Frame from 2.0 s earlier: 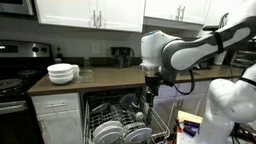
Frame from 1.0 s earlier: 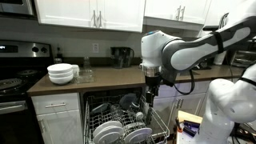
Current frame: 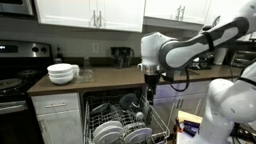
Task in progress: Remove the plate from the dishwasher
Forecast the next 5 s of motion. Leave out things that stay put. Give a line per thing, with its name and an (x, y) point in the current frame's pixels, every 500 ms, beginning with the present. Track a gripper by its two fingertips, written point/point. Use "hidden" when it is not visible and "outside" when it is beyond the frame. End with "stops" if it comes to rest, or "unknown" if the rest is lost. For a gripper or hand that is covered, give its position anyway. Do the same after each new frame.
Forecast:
small white plate: (138, 136) (138, 136) (138, 136) (138, 136) (138, 136) (138, 136) (138, 135) (138, 135) (138, 135) (138, 132) (140, 129)
gripper: (154, 94)/(151, 104) (149, 100)/(151, 110) (149, 111)/(153, 121) (144, 115)/(148, 127) (141, 117)/(144, 128) (139, 117)/(141, 128) (137, 120)/(140, 131) (137, 125)/(140, 133) (138, 130)/(139, 132) (139, 130)/(139, 131) (140, 125)/(140, 126)

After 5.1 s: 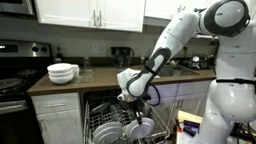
small white plate: (140, 128) (142, 118) (135, 107) (124, 109) (121, 101) (120, 93) (120, 85) (120, 83) (119, 82) stops
gripper: (140, 123)/(140, 124) (143, 112)/(143, 113) (137, 102)/(138, 102) (127, 106)/(127, 107) (123, 100)/(123, 101) (122, 91)/(122, 92) (122, 86)/(122, 87) (122, 84)/(122, 84) (121, 82)/(121, 83) (122, 80)/(122, 81) (123, 80)/(123, 81)

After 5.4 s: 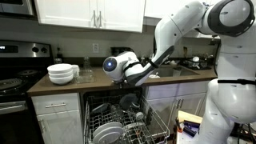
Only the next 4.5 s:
gripper: (123, 82)/(123, 82) (123, 81)/(123, 82) (121, 79)/(121, 80) (119, 78)/(119, 79) (119, 81)/(119, 82) (119, 81)/(119, 85) (121, 79)/(120, 83) (122, 75)/(121, 81) (120, 76)/(118, 85) (119, 84)/(117, 94)

